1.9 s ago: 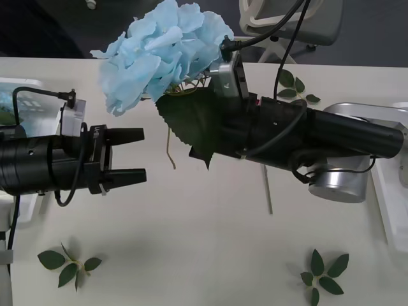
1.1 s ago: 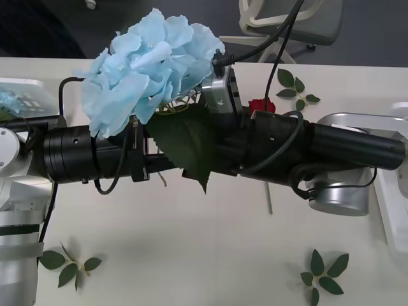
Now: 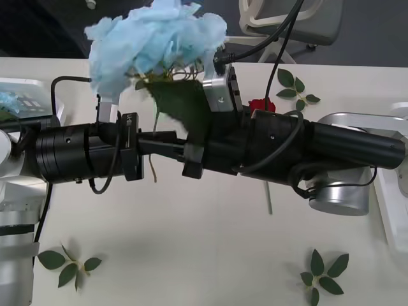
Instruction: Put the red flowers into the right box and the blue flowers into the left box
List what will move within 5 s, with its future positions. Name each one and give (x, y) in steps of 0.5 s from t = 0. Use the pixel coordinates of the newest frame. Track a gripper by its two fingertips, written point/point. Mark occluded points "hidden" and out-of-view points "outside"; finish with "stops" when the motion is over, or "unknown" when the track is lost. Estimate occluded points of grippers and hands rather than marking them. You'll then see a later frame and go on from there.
blue hydrangea flower: (158, 69) (104, 71) (38, 80) (5, 86) hidden hidden hidden (4, 119) (8, 133) (14, 133) (16, 132)
red rose: (256, 140) (256, 140) (256, 140) (256, 140) (256, 140) (256, 140) (256, 140) (256, 140) (256, 140) (254, 145) (269, 136)
robot's left gripper: (176, 139)/(176, 139) (139, 143)/(139, 143) (66, 148)/(66, 148) outside outside outside outside outside outside (9, 157)/outside (54, 159)/(33, 156)
robot's right gripper: (139, 136)/(155, 104) (163, 130)/(183, 91) (241, 98)/(268, 81) (264, 112)/(301, 116) (257, 110)/(295, 121) (256, 108)/(289, 118) (256, 125)/(287, 130) (256, 135)/(285, 136) (256, 138)/(284, 139) (253, 144)/(281, 142) (263, 143)/(268, 142)

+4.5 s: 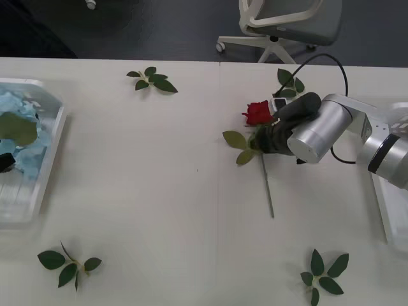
red rose: (254, 145) (269, 136) (285, 127) (306, 124) (311, 133) (312, 142) (312, 141) (315, 138) (313, 141) stops
robot's left gripper: (9, 157)/outside (54, 159)/(33, 156) (73, 181)/(54, 159) (74, 203)/(69, 165) (72, 192)/(75, 150) (61, 181)/(62, 138) stops
robot's right gripper: (253, 144)/(281, 142) (263, 143)/(268, 142) (280, 133)/(280, 133) (313, 107)/(316, 107) (299, 124)/(328, 120) (298, 125)/(328, 122) (287, 138)/(315, 133) (299, 131)/(326, 118) (303, 134)/(328, 117) (302, 145)/(323, 125) (303, 158)/(323, 137)

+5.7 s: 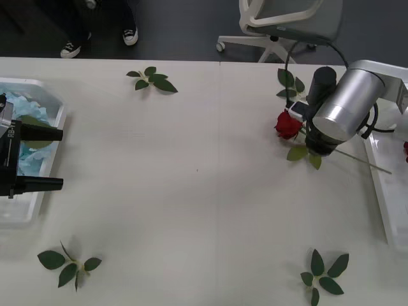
red rose: (313, 142) (313, 142) (313, 142) (314, 141) (314, 140) (316, 138) (324, 124) (358, 65) hidden hidden hidden
robot's right gripper: (314, 151)/(333, 128) (316, 144)/(335, 121) (319, 145)/(338, 123) (305, 157)/(323, 136) (311, 150)/(328, 129) (313, 146)/(321, 138) (319, 139)/(320, 138) (362, 71)/(362, 70) outside outside outside

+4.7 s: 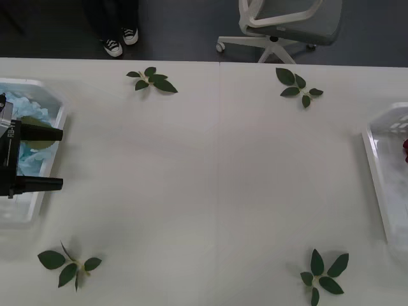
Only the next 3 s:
robot's right gripper: outside outside outside outside (304, 88)/(337, 70) (271, 155)/(297, 126) (268, 175)/(297, 143)

